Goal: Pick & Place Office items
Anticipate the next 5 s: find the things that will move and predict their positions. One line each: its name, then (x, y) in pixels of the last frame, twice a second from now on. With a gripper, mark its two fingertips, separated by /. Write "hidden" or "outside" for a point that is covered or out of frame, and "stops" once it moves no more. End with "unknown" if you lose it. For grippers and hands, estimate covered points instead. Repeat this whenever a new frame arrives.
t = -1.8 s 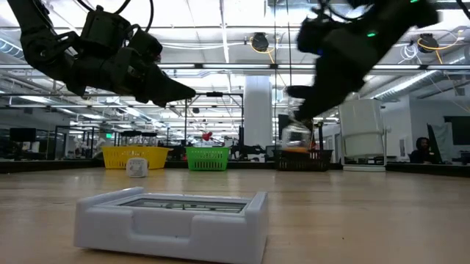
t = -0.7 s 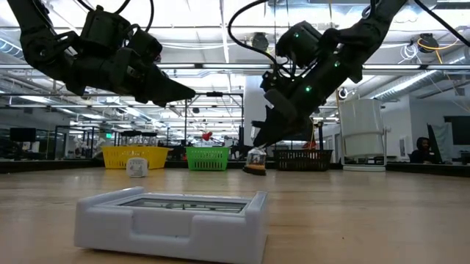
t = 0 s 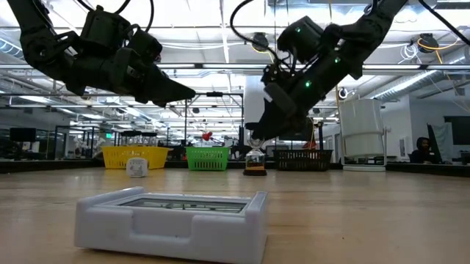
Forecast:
robot's left gripper: (194, 94)/(193, 93) (194, 95)/(193, 94) (202, 98)/(201, 97) (214, 94)/(213, 93) (241, 99)/(241, 97) (241, 99)/(243, 89) (243, 101)/(250, 94) (249, 92)/(256, 83) (242, 99)/(252, 93) (253, 122)/(263, 119) (257, 134)/(268, 134)
robot's right gripper: (252, 139)/(260, 141) (274, 113)/(281, 116) (301, 134)/(302, 135) (304, 118)/(304, 118) (303, 116)/(303, 116) (303, 117)/(303, 117) (304, 118)/(304, 118) (304, 125)/(304, 125) stops

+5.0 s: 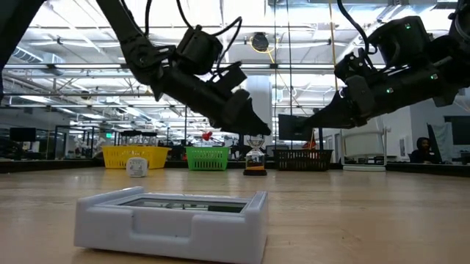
hourglass with orange sand: (256, 149) (256, 149) (240, 111) (178, 113) (145, 136) (141, 145) (137, 150) (134, 151) (141, 137) (152, 121) (151, 142)
robot's left gripper: (257, 134)/(268, 134) (261, 134)/(268, 134) (247, 101)/(253, 100) (189, 100)/(194, 98) (155, 122)/(162, 122) (141, 137)/(149, 136) (141, 127)/(153, 129) (138, 141)/(144, 143) (142, 136)/(147, 137) (152, 116)/(159, 117) (150, 132)/(158, 133)

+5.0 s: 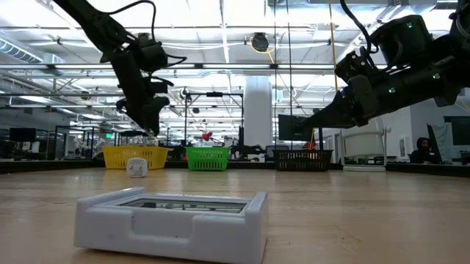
blue and white USB charger: (137, 167) (137, 167) (137, 167) (137, 167) (137, 167) (137, 167) (137, 167) (137, 167) (133, 167) (125, 168) (113, 169)
robot's left gripper: (150, 132)/(158, 133) (150, 135)/(157, 137) (149, 140)/(157, 142) (151, 132)/(161, 135) (159, 113)/(164, 114) (184, 100)/(184, 100) (165, 118)/(164, 118) (147, 144)/(129, 150) (166, 134)/(158, 135) (152, 168)/(151, 169) (117, 162)/(112, 163)

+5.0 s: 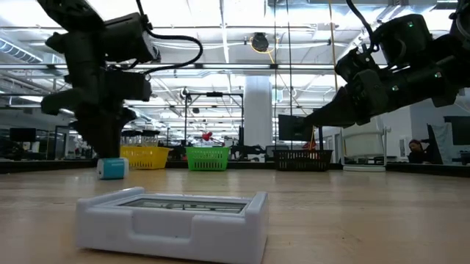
blue and white USB charger: (113, 169) (113, 169) (113, 169) (113, 169) (116, 169) (134, 166) (163, 153) (192, 141) (211, 135) (212, 138) (229, 133)
robot's left gripper: (117, 162)/(112, 163) (98, 161)/(86, 156) (110, 154)/(117, 150) (109, 166)/(114, 168) (109, 170)/(112, 172) (125, 169)/(126, 172) (188, 127)/(190, 133) (207, 135)/(210, 143) (208, 134)/(211, 143) (208, 133)/(211, 144) (203, 129)/(208, 145)
robot's right gripper: (304, 121)/(304, 121) (304, 121)/(304, 121) (304, 121)/(304, 121) (304, 121)/(304, 121) (304, 121)/(304, 121) (304, 121)/(304, 121) (286, 118)/(286, 118) (256, 130)/(266, 139) (215, 123)/(229, 144) (206, 129)/(215, 142) (209, 134)/(215, 142)

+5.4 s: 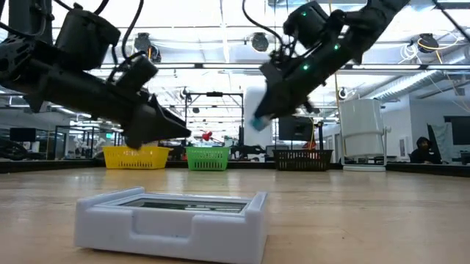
blue and white USB charger: (261, 121) (289, 134) (289, 156) hidden hidden hidden hidden hidden hidden hidden hidden
white digital timer: (172, 224) (172, 224) (172, 224) (172, 224) (172, 224) (172, 224) (172, 224) (172, 224) (169, 221) (166, 217) (180, 204)
robot's left gripper: (186, 124)/(191, 134) (184, 126)/(185, 127) (185, 126)/(185, 126) (186, 127)/(186, 127) (186, 126)/(186, 126) (185, 130)/(184, 131) (184, 133)/(184, 133) (183, 137)/(183, 137) (181, 141)/(181, 141) (180, 144)/(180, 144) (175, 154)/(176, 152)
robot's right gripper: (251, 117)/(257, 121) (283, 130)/(290, 131) (276, 143)/(286, 143) (277, 118)/(286, 117) (280, 120)/(281, 121) (287, 111)/(288, 111) (272, 123)/(273, 124) (255, 81)/(262, 104) (247, 157)/(253, 169) outside/(231, 223) (230, 255)/(231, 231)

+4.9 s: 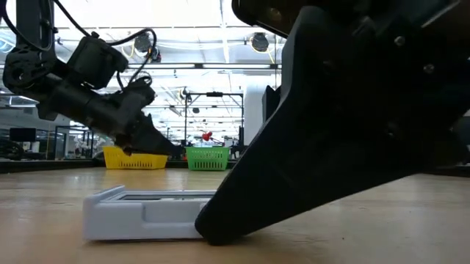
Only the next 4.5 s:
white digital timer: (163, 213) (248, 166) (220, 136) (208, 121) (201, 114) (200, 119) (202, 125) (212, 133) (211, 149) (210, 158)
robot's left gripper: (177, 152)/(177, 151) (179, 150)/(180, 134) (198, 142)/(205, 114) (200, 130)/(204, 109) (205, 113)/(206, 106) (211, 101)/(212, 96) (199, 125)/(202, 122) (215, 135)/(218, 133) (212, 147)/(216, 145) (205, 143)/(217, 138)
robot's right gripper: outside/(233, 241) (261, 179)/(263, 165) (236, 145)/(244, 135) (219, 126)/(228, 118) (214, 123)/(223, 115) (246, 100)/(262, 86) (292, 124)/(293, 124) (287, 123)/(288, 123) stops

